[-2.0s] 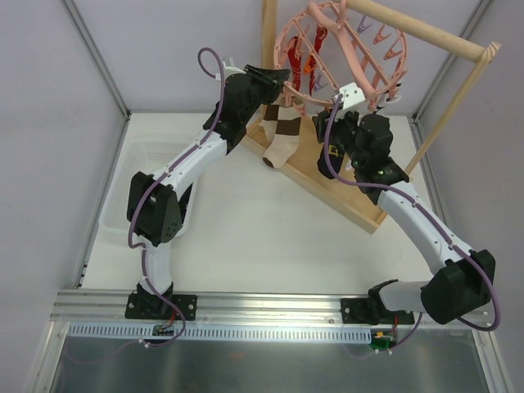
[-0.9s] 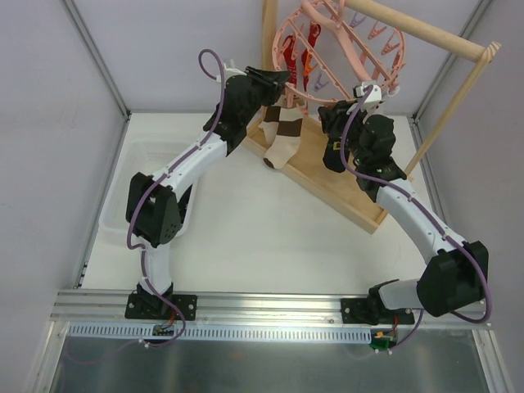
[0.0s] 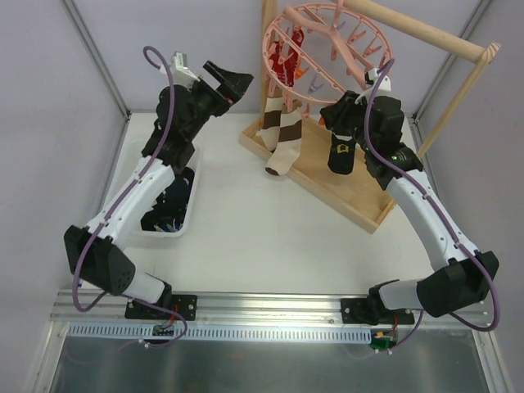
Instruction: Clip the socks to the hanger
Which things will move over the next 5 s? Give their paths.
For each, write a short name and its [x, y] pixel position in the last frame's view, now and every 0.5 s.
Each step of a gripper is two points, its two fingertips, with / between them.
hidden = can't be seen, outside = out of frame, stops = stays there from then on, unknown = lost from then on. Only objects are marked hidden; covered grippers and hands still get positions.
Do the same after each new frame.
navy sock with yellow buckle: [170, 187] [170, 187] [170, 187] [170, 187] [170, 187] [173, 186] [171, 175] [171, 175] [176, 188] stops
robot's left gripper: [234, 90]/[251, 75] [158, 154]/[180, 138] [138, 169]/[155, 153] [149, 174]/[165, 159] [161, 173]/[173, 162] [166, 176]/[176, 166] [170, 168]/[171, 168] [160, 143]/[160, 143] [168, 182]/[168, 180] [162, 201]/[169, 181] [174, 196]/[181, 181]

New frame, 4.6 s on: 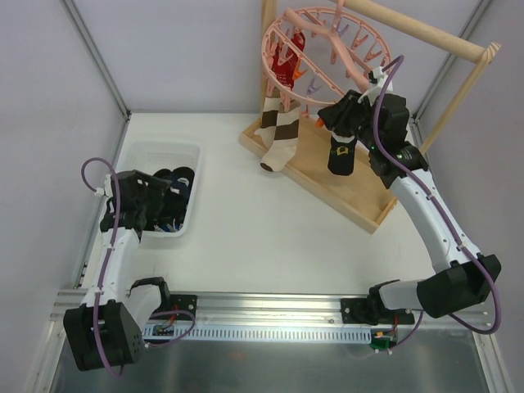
navy sock with yellow buckle: [177, 191] [176, 191] [177, 190] [203, 176] [233, 164] [260, 155] [283, 146] [290, 142] [294, 138] stops
robot's left gripper: [163, 201]/[169, 182] [176, 193]/[182, 181] [183, 185]/[183, 185] [192, 157]/[192, 156] [243, 148]/[243, 148] [277, 136]/[277, 135] [296, 126]/[296, 126] [305, 122]/[305, 121] [310, 118]/[310, 117] [307, 115]/[307, 115] [305, 118]/[305, 118]
robot's right gripper: [321, 112]/[326, 113] [321, 112]/[326, 113] [321, 112]/[326, 113] [317, 110]/[322, 110] [307, 109]/[311, 108] [308, 112]/[313, 110] stops

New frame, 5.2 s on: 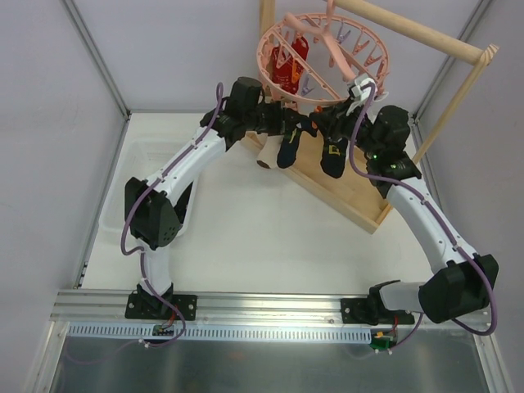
navy sock with yellow buckle: [293, 138] [241, 157] [190, 174] [187, 178] [187, 185] stops
robot's left gripper: [306, 118]/[306, 118] [281, 156]/[281, 155] [194, 156]/[194, 156] [174, 172]/[174, 171] [192, 182]/[193, 182] [178, 192]/[190, 166] [156, 177]/[187, 181] [180, 189]/[199, 213] [181, 181]/[197, 205] [184, 179]/[198, 201] [192, 186]/[193, 188]

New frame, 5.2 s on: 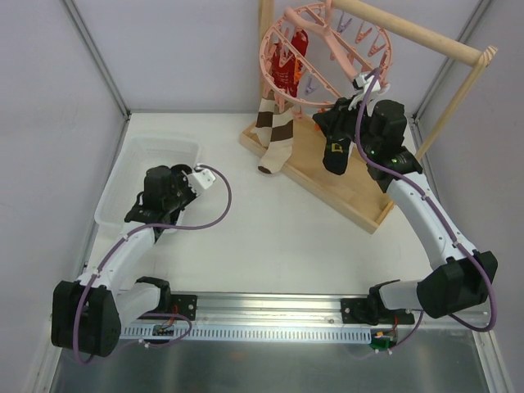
navy sock with yellow buckle: [183, 185] [200, 162] [263, 196] [290, 183] [304, 170] [304, 166] [305, 168] [305, 170] [305, 172] [307, 169] [304, 166]
robot's left gripper: [192, 185]/[193, 186] [195, 143]/[196, 144] [260, 171]/[260, 172] [299, 161]/[300, 162] [312, 147]/[312, 147] [311, 146]/[312, 146] [312, 147]/[313, 147] [313, 148]/[314, 148] [309, 148]/[310, 148] [311, 145]/[312, 145] [305, 138]/[305, 138]
robot's right gripper: [315, 115]/[320, 114] [314, 115]/[319, 114] [314, 115]/[319, 115] [313, 117]/[318, 115] [312, 119]/[317, 117] [310, 121]/[315, 119] [310, 120]/[315, 118] [307, 119]/[312, 117] stops

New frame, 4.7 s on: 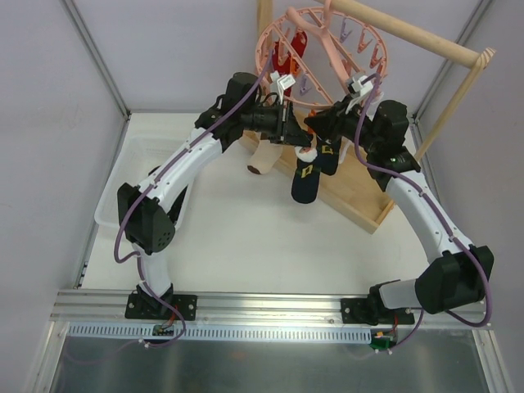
robot's left gripper: [311, 143]/[311, 143] [305, 138]/[305, 138] [304, 143]/[305, 143] [306, 140]/[306, 139] [304, 148]/[304, 148] [304, 139]/[304, 138] [302, 143]/[302, 143] [304, 137]/[305, 136] [307, 132]/[307, 131] stops

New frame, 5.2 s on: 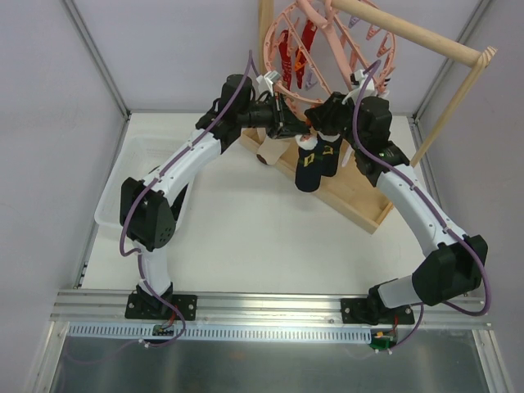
navy sock with yellow buckle: [309, 157] [309, 155] [308, 154] [304, 157] [304, 158] [304, 158] [306, 154] [307, 153] [305, 156] [300, 154] [298, 153]

